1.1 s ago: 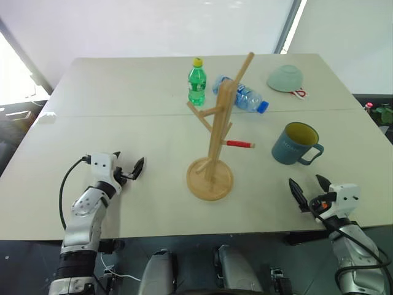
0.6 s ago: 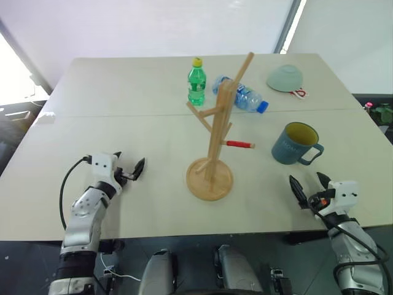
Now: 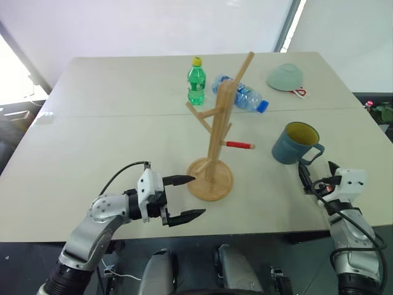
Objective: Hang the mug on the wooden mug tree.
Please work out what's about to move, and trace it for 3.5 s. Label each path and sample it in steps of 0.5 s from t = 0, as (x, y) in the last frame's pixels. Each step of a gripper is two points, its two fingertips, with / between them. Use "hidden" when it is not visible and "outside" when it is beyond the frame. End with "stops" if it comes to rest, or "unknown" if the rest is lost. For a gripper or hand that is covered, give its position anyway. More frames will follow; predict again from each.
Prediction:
blue mug with yellow interior: (296, 143) (295, 143) (296, 144) (297, 151) (273, 159) (249, 167) (242, 167) (238, 166)
left gripper: (196, 178)/(206, 210) (199, 183)/(208, 216) (200, 182)/(209, 215) (200, 178)/(210, 211) (191, 167)/(200, 199) (182, 155)/(190, 187) (184, 152)/(193, 184) (185, 149)/(195, 182)
right gripper: (299, 162)/(328, 161) (305, 159)/(334, 160) (306, 155)/(330, 156) (311, 154)/(316, 154) (286, 144)/(290, 141) (261, 133)/(263, 129) (251, 139)/(255, 124) (244, 144)/(249, 119)

